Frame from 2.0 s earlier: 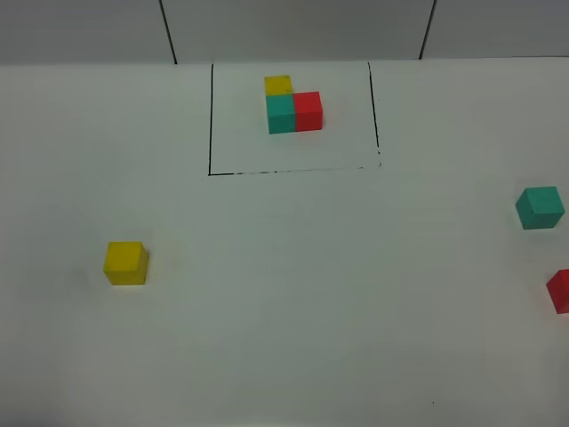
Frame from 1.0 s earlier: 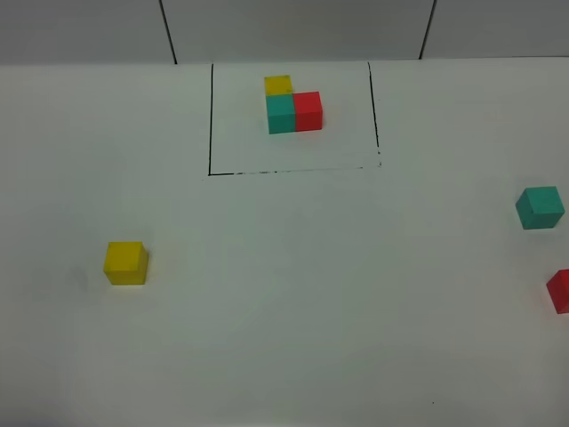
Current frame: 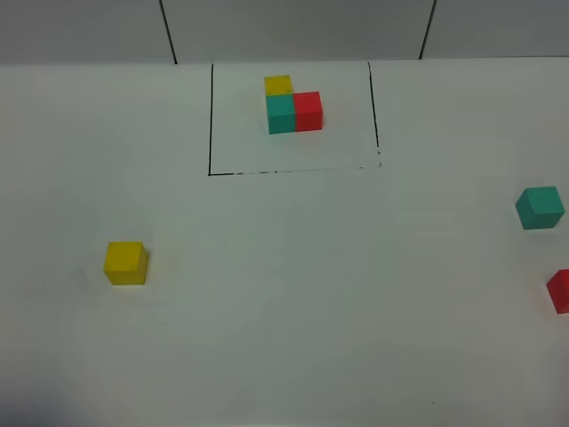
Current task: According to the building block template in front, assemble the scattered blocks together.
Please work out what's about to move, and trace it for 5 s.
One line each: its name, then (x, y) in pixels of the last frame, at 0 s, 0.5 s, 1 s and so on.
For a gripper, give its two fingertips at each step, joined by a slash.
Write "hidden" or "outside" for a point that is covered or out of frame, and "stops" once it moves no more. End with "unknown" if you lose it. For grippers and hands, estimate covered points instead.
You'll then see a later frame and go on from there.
yellow cube: (126, 263) (126, 263) (126, 263) (126, 263) (126, 263) (126, 263) (127, 263) (127, 264) (125, 264) (126, 262) (142, 219)
left gripper: outside outside (2, 287)/(0, 294) (32, 262)/(0, 266) (86, 240)/(17, 241) (131, 246)/(50, 247) (145, 250)/(65, 253) (152, 261)/(83, 265) (146, 275)/(98, 278) (144, 278)/(106, 278) (158, 236)/(122, 231)

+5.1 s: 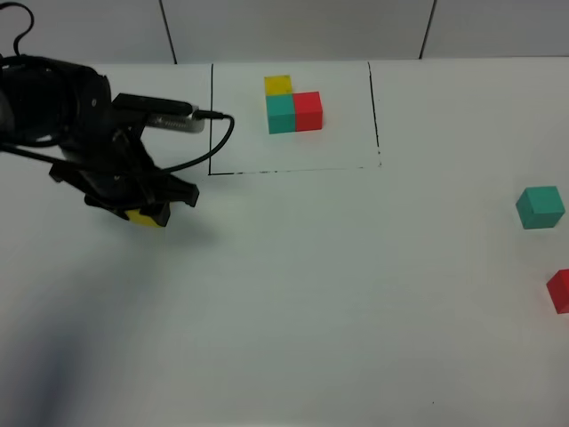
yellow cube: (147, 206) (221, 185) (279, 189) (300, 190) (305, 191) (305, 193) stops
left gripper: (163, 224)/(126, 218) (228, 205)/(204, 186) (281, 212)/(273, 184) (300, 215)/(297, 184) (300, 217)/(301, 184) (296, 220)/(301, 186) (295, 221)/(302, 186) (296, 222)/(303, 184) (299, 194)/(290, 161) (272, 149)/(243, 119) (189, 82)/(137, 51)

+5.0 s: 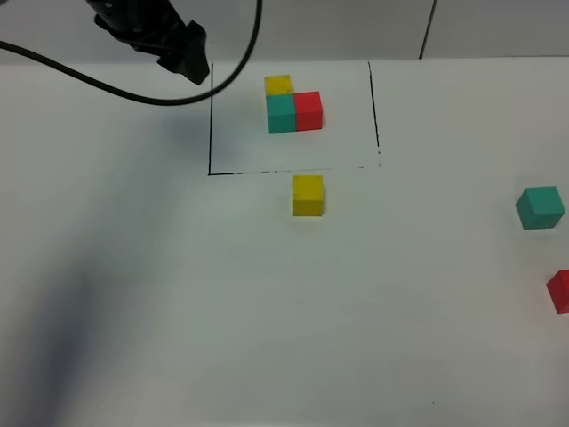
left gripper: (197, 82)/(147, 50) (92, 92)/(26, 72) (32, 156)/(8, 147) (2, 211)/(0, 209) (0, 259)/(0, 260) (0, 312)/(0, 317) outside outside outside outside outside

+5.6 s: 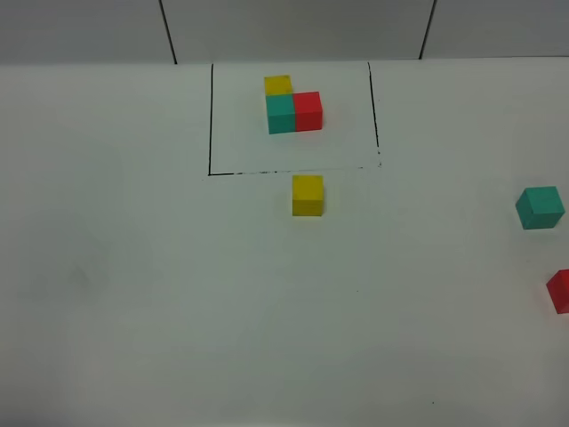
right gripper: outside outside outside outside outside (567, 331)/(567, 322) (553, 242)/(567, 233) (532, 214)/(567, 205) (520, 205)/(567, 196) (515, 211)/(567, 202) (505, 223)/(564, 216)

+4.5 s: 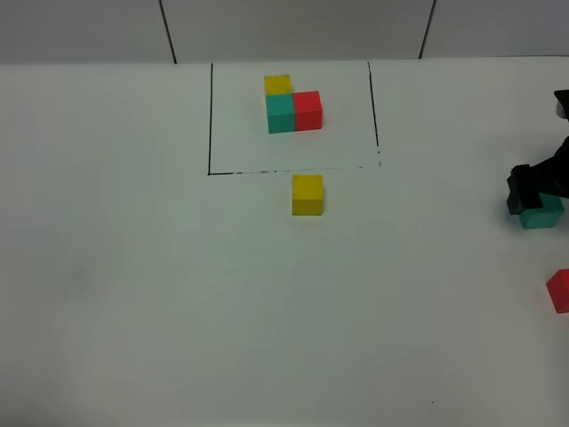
teal cube: (540, 207) (537, 208) (474, 226) (411, 245) (349, 263) (324, 253) (305, 243) (304, 232) (309, 227) stops
right gripper: (515, 211)/(567, 202) (507, 222)/(566, 215) (448, 241)/(500, 235) (390, 260)/(434, 256) (331, 278)/(367, 276) (305, 268)/(342, 265) (285, 258)/(323, 255) (285, 248)/(322, 245) (290, 243)/(326, 240) stops

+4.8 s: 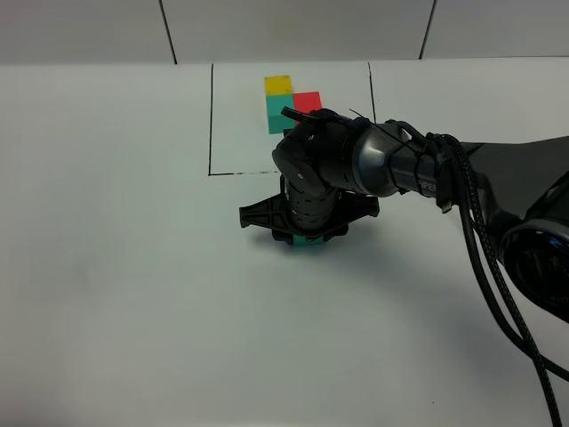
right gripper: (290, 242)/(325, 238) (289, 238)/(325, 235) (289, 236)/(325, 233) (289, 235)/(325, 233) (288, 234)/(325, 233) (288, 234)/(325, 233) (285, 235)/(327, 233) (273, 236)/(343, 229) (288, 237)/(379, 213) (390, 264)/(480, 229) (512, 282)/(556, 261)

